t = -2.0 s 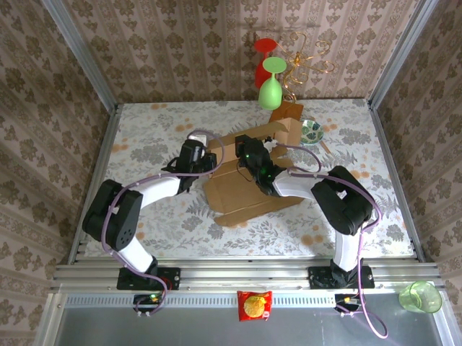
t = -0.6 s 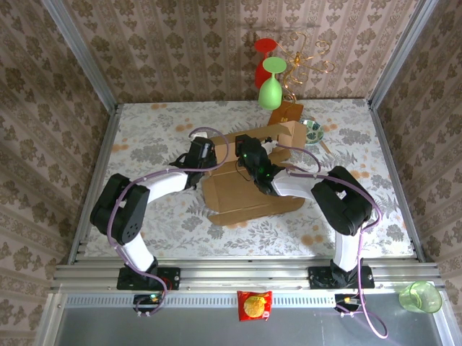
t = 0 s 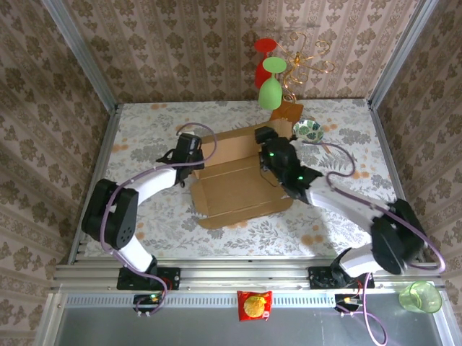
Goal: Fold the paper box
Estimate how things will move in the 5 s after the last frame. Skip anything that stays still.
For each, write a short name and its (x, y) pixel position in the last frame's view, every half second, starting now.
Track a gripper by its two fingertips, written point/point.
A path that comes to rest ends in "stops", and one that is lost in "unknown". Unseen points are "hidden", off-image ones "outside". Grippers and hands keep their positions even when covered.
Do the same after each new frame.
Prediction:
brown cardboard box: (241, 174) (235, 182) (231, 187) (232, 186) (232, 183) (232, 184) (232, 185) (231, 185) (225, 183) (222, 181) (221, 182)
robot's left gripper: (193, 157)/(194, 156) (185, 158)/(186, 158) (186, 160)/(187, 160) (187, 157)/(188, 157) (187, 156)/(188, 156) (187, 157)/(188, 157) (188, 158)/(189, 158) (188, 159)/(188, 159) (180, 156)/(181, 156) (181, 149)/(182, 149) (182, 150)/(183, 150)
robot's right gripper: (259, 131)/(262, 148) (278, 126)/(286, 139) (262, 131)/(272, 141) (261, 135)/(267, 145) (283, 151)/(290, 165) (277, 161)/(284, 174) (267, 159)/(273, 168) (255, 163)/(261, 170) (262, 145)/(269, 151) (292, 142)/(297, 148) (275, 142)/(281, 147)

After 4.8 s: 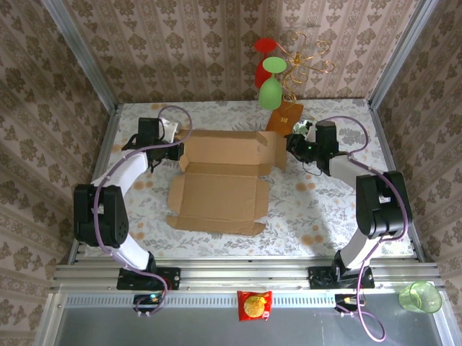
robot's right gripper: (281, 142)/(286, 147) (273, 148)/(278, 152) (265, 155)/(271, 158) (260, 159)/(267, 160) (256, 156)/(264, 156) (251, 157)/(260, 155) (251, 155)/(260, 152) (252, 147)/(257, 146) (254, 144)/(255, 143) (251, 144)/(256, 144) (257, 145)/(257, 145)

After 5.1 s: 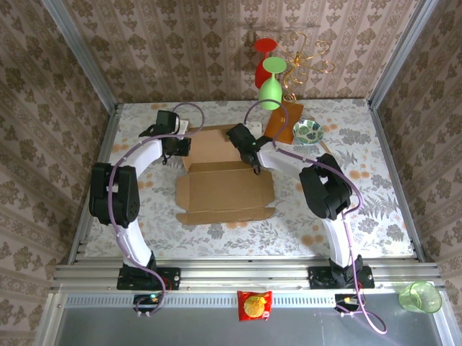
brown cardboard box: (223, 174) (224, 178) (223, 179) (222, 181) (223, 184) (222, 184) (220, 182) (222, 178) (227, 174) (226, 168) (224, 165)
robot's left gripper: (186, 148)/(187, 148) (185, 151)/(188, 152) (185, 152)/(186, 152) (184, 151)/(189, 152) (187, 156)/(190, 156) (186, 158)/(187, 158) (184, 155)/(196, 154) (184, 139)/(195, 133) (171, 176)/(185, 167) (176, 202)/(190, 191) (177, 189)/(190, 178)
robot's right gripper: (258, 147)/(258, 147) (258, 149)/(258, 149) (258, 151)/(258, 151) (258, 153)/(258, 153) (257, 153)/(258, 153) (259, 156)/(259, 157) (262, 160)/(262, 160) (265, 161)/(266, 162) (275, 176)/(275, 176) (271, 183)/(271, 183) (266, 180)/(266, 180)

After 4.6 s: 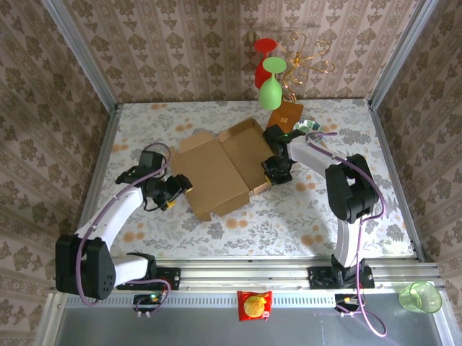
brown cardboard box: (225, 167) (224, 165) (223, 163) (221, 161) (216, 167) (218, 172) (222, 173) (223, 173) stops
robot's left gripper: (176, 201)/(190, 189) (175, 190)/(189, 180) (178, 181)/(187, 174) (182, 168)/(182, 168) (177, 158)/(177, 158) (174, 156)/(174, 156) (171, 175)/(171, 175) (174, 184)/(174, 184) stops
robot's right gripper: (270, 182)/(270, 183) (266, 180)/(266, 180) (263, 179)/(263, 180) (260, 177)/(263, 183) (257, 153)/(267, 165) (259, 163)/(269, 168) (270, 194)/(279, 205) (267, 191)/(273, 199) (272, 198)/(278, 207) (267, 190)/(274, 201) (262, 186)/(270, 198)

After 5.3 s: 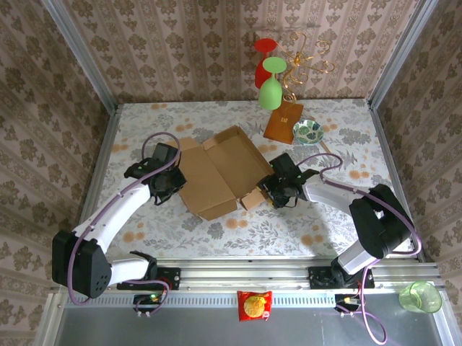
brown cardboard box: (225, 172) (226, 172) (226, 170) (226, 169) (226, 169) (226, 169) (225, 169) (225, 170) (227, 172) (233, 171) (237, 169)
robot's left gripper: (177, 185)/(177, 185) (177, 185)/(178, 185) (178, 184)/(179, 184) (179, 184)/(180, 184) (181, 188)/(181, 187) (181, 187)/(181, 187) (182, 187)/(182, 187) (182, 189)/(182, 188) (182, 189)/(182, 189) (187, 182)/(187, 182) (191, 178)/(191, 178)
robot's right gripper: (259, 189)/(268, 200) (258, 187)/(269, 200) (256, 178)/(265, 190) (256, 174)/(265, 187) (252, 169)/(260, 180) (254, 168)/(264, 181) (257, 160)/(265, 175) (263, 168)/(269, 178) (259, 179)/(266, 188) (262, 189)/(268, 196) (266, 193)/(269, 196)

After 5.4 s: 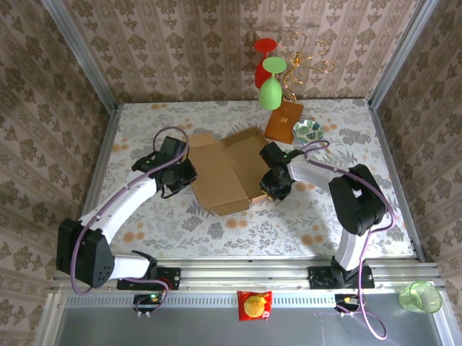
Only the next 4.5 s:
robot's left gripper: (192, 179)/(192, 178) (193, 178)/(194, 178) (195, 174)/(195, 173) (195, 175)/(195, 174) (197, 174)/(198, 174) (198, 174)/(199, 174) (198, 174)/(199, 174) (197, 170)/(197, 170) (196, 160)/(196, 160) (196, 151)/(196, 151)
robot's right gripper: (267, 194)/(270, 197) (269, 197)/(270, 198) (268, 202)/(269, 203) (267, 208)/(268, 209) (271, 202)/(277, 209) (276, 198)/(282, 206) (278, 202)/(279, 202) (271, 205)/(272, 207) (256, 187)/(267, 204) (254, 163)/(267, 175)

